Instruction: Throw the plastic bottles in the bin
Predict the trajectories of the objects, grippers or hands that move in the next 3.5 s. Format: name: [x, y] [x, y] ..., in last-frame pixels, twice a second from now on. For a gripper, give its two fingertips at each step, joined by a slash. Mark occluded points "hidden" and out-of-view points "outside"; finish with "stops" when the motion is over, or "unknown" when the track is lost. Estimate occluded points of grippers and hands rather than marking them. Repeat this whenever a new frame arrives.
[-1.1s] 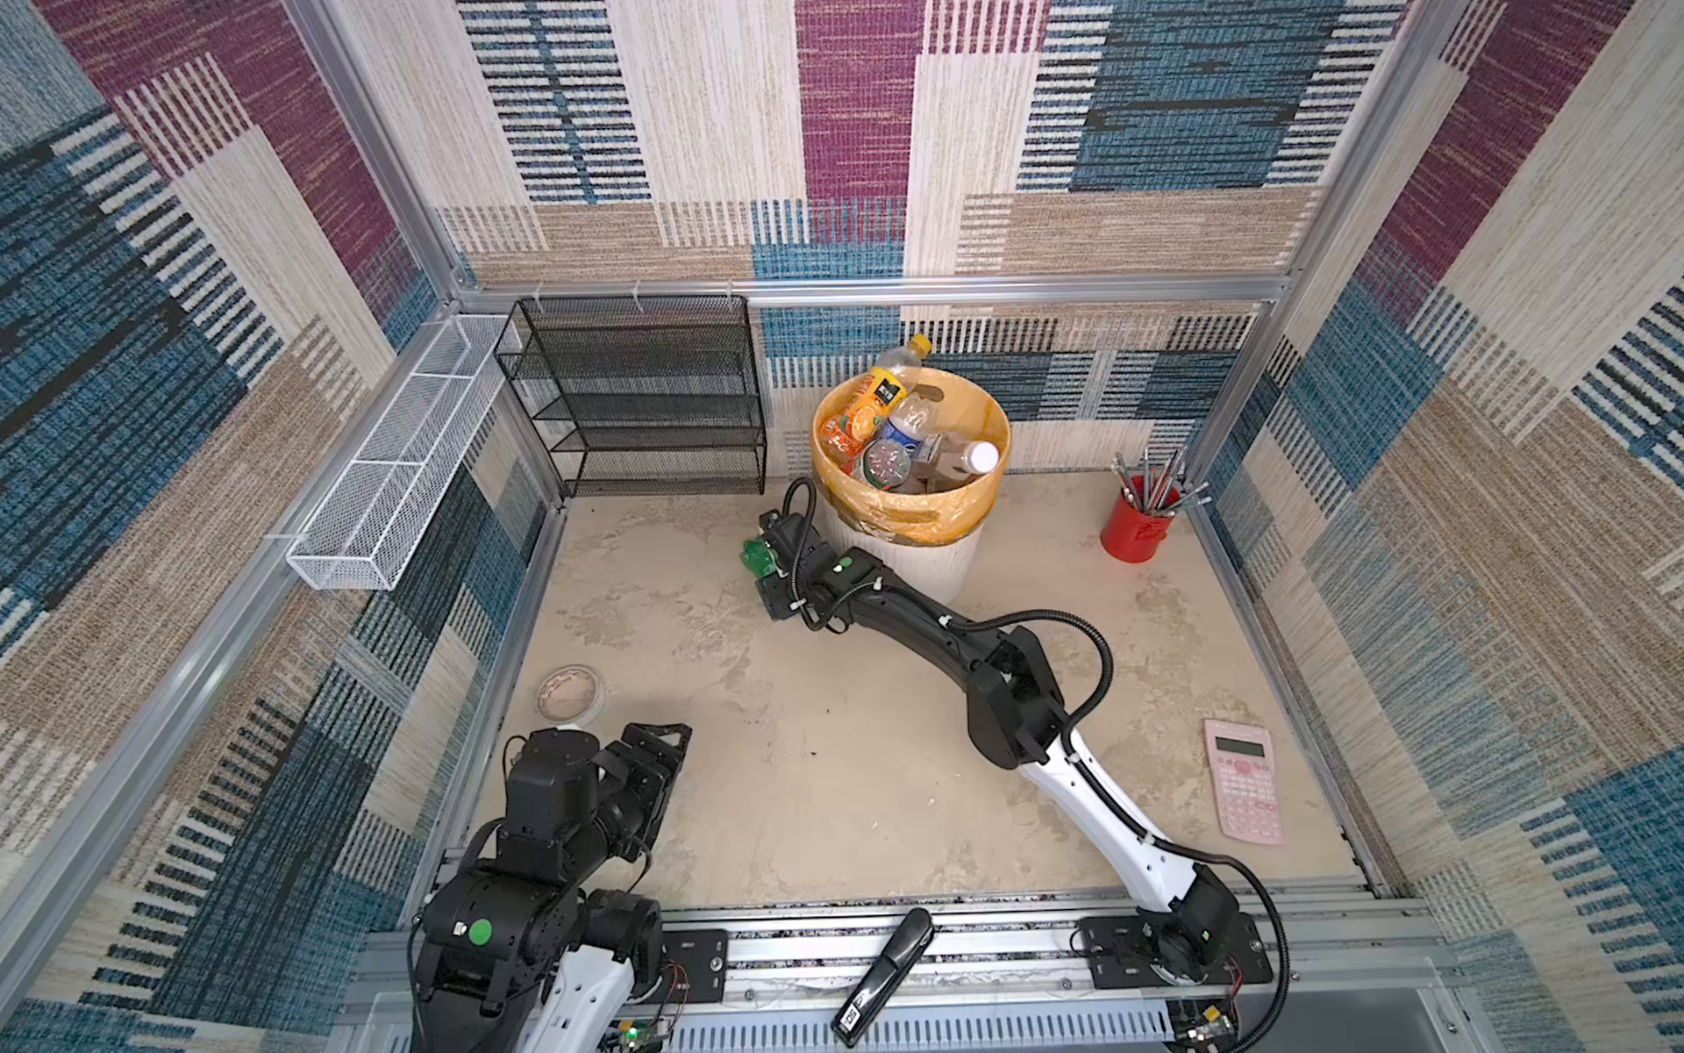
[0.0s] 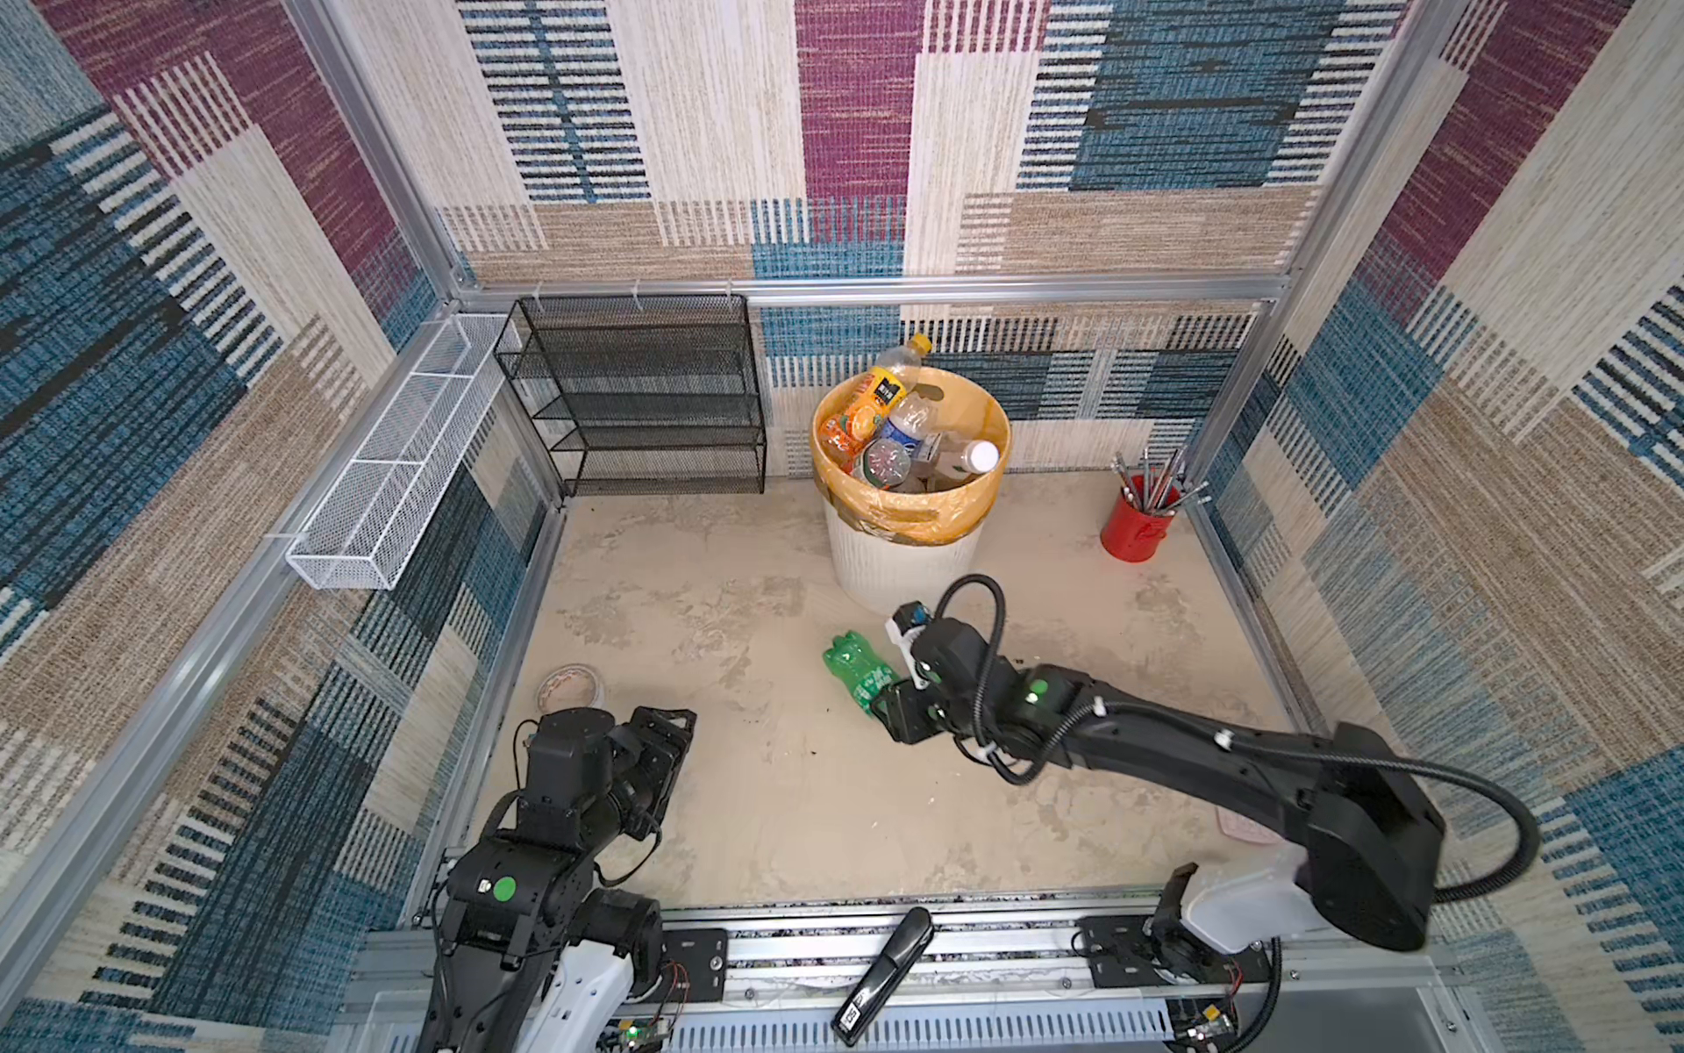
green plastic bottle: [863, 677] [1013, 669] [995, 340] [935, 418] [927, 434] stops
left gripper: [695, 713]/[637, 708] [703, 695]/[647, 692] [700, 671]/[645, 669] [690, 671]/[635, 674] [689, 657]/[634, 664] [670, 643]/[597, 658] [664, 658]/[590, 667] [682, 623]/[610, 633]
right gripper: [889, 679]/[868, 706] [1034, 692]/[1008, 700] [1013, 371]/[981, 363] [1025, 492]/[991, 487] [1058, 601]/[1014, 596] [1151, 633]/[1084, 618] [1171, 634]/[1102, 621] [1163, 615]/[1095, 607]

